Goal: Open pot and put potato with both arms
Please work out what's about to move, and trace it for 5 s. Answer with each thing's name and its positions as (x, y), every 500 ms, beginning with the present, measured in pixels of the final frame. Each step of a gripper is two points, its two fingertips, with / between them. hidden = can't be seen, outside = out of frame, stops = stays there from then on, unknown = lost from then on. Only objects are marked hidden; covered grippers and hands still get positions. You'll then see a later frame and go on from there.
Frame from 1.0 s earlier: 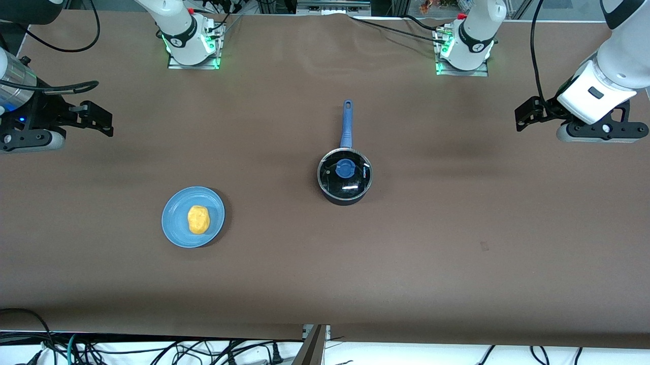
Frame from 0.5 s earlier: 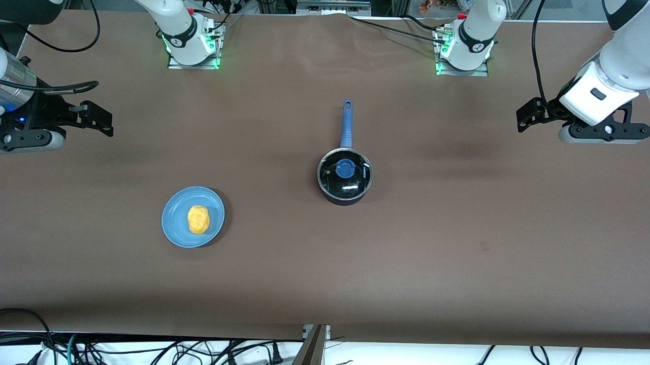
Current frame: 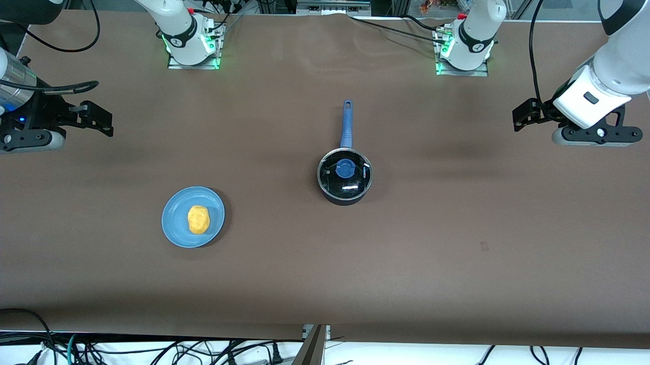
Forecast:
yellow potato: (199, 219) (199, 219) (199, 219) (199, 219) (199, 219) (199, 219) (199, 219) (200, 221) (239, 214) (313, 182) (342, 176)
glass lid with blue knob: (344, 173) (344, 173) (344, 173) (344, 173) (344, 173) (344, 173) (345, 173) (356, 165) (449, 184) (487, 191) (483, 198)
robot's left gripper: (516, 128)/(556, 129) (498, 126)/(537, 129) (394, 141)/(428, 146) (338, 163)/(367, 165) (325, 164)/(353, 168) (328, 167)/(356, 171) (333, 169)/(351, 171) (343, 158)/(363, 160) (449, 182)/(470, 184) (486, 186)/(504, 190) (478, 192)/(495, 196)
robot's right gripper: (67, 136)/(110, 133) (66, 136)/(109, 133) (71, 145)/(113, 142) (120, 191)/(156, 187) (160, 224)/(190, 219) (175, 224)/(203, 219) (182, 222)/(208, 217) (191, 223)/(208, 219) (226, 215)/(243, 212) (302, 181)/(321, 181) (333, 170)/(351, 172)

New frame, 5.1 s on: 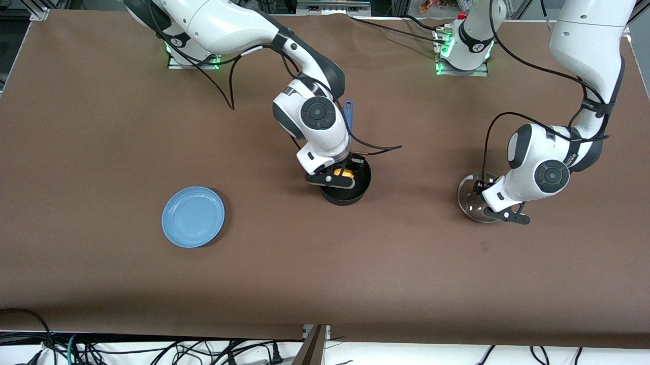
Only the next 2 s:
yellow potato: (344, 175) (353, 174) (351, 180) (348, 185) (345, 191)
robot's left gripper: (478, 192)/(495, 196) (491, 185)/(521, 192) (540, 146)/(580, 152) (542, 130)/(584, 133) (540, 120)/(581, 123)
robot's right gripper: (335, 169)/(352, 172) (324, 167)/(353, 171) (257, 169)/(291, 168) (147, 156)/(189, 152) (101, 126)/(146, 123)

